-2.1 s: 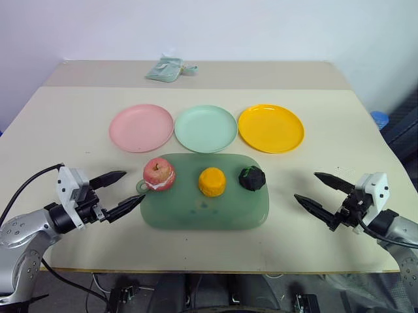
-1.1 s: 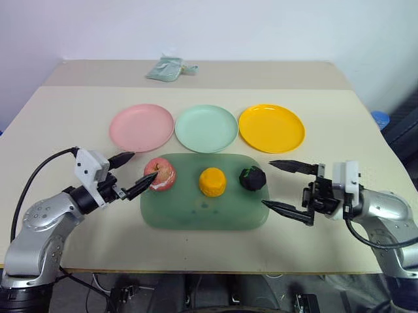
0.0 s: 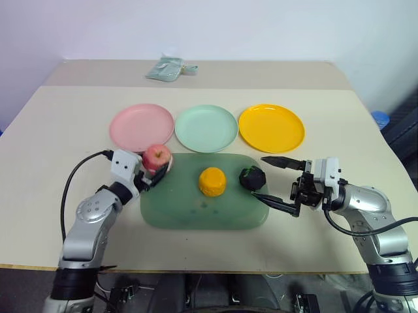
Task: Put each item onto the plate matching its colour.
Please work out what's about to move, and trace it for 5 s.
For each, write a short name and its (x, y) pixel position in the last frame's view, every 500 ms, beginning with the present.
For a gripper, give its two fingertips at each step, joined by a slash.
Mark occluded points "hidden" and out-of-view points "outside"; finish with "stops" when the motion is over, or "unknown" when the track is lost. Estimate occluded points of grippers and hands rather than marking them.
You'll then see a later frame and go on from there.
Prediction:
pink-red apple: (157, 159) (143, 129) (147, 130) (138, 153) (136, 119) (132, 114) (139, 116) (146, 125) (150, 132) (147, 134) (144, 135)
left gripper: (144, 153)/(169, 162) (133, 124)/(155, 127) (131, 130)/(163, 130) (126, 142)/(156, 160) (121, 118)/(152, 119) (121, 111)/(146, 112) (125, 110)/(150, 111) (115, 105)/(141, 101) (120, 120)/(144, 122) (128, 154)/(143, 172) (135, 188)/(142, 222)
right gripper: (261, 158)/(251, 192) (259, 147)/(247, 181) (255, 143)/(240, 172) (227, 149)/(214, 175) (228, 143)/(215, 170) (232, 136)/(217, 163) (236, 135)/(219, 161) (239, 134)/(221, 160) (239, 137)/(221, 162) (236, 144)/(220, 171) (233, 152)/(219, 179)

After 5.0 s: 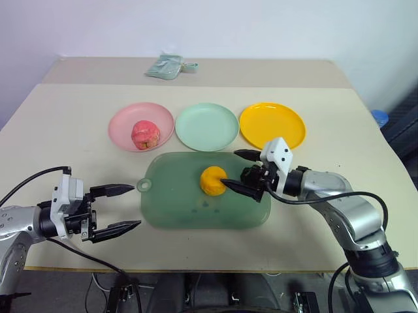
yellow round cake: (213, 181) (213, 183) (222, 186) (218, 179) (264, 118) (260, 125) (266, 126) stops
dark green lump: (252, 178) (252, 178) (252, 178) (252, 178) (252, 178) (252, 178) (252, 178) (253, 176) (241, 155) (221, 131) (214, 131)
left gripper: (135, 188)/(142, 222) (139, 188)/(148, 223) (142, 188)/(152, 223) (142, 188)/(155, 221) (156, 162)/(175, 190) (155, 161)/(175, 188) (168, 168)/(182, 200) (170, 171)/(181, 204) (167, 171)/(180, 202) (158, 165)/(176, 193) (146, 159)/(169, 182)
right gripper: (233, 152)/(219, 179) (225, 162)/(214, 188) (218, 170)/(209, 198) (216, 164)/(208, 184) (268, 106)/(252, 117) (266, 104)/(246, 117) (266, 127)/(251, 148) (254, 157)/(242, 175) (240, 143)/(228, 157) (224, 110)/(209, 124) (226, 91)/(206, 108)

